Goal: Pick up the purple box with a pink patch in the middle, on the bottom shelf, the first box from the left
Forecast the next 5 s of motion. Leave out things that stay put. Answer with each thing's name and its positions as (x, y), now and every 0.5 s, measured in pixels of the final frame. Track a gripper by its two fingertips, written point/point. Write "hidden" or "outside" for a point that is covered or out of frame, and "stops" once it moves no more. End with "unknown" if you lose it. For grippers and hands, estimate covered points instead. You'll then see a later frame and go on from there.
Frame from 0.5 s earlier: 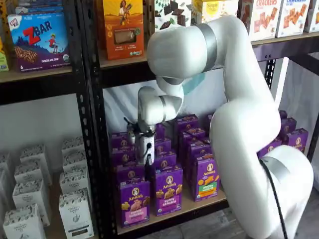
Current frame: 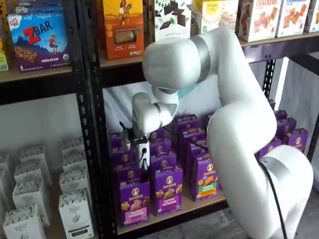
gripper: (145, 182)/(143, 174) (145, 186)/(142, 178) (144, 191)/(142, 183) (144, 195)/(141, 187) (143, 196)/(140, 188) (141, 199)/(138, 191) (140, 200)/(137, 193) stops

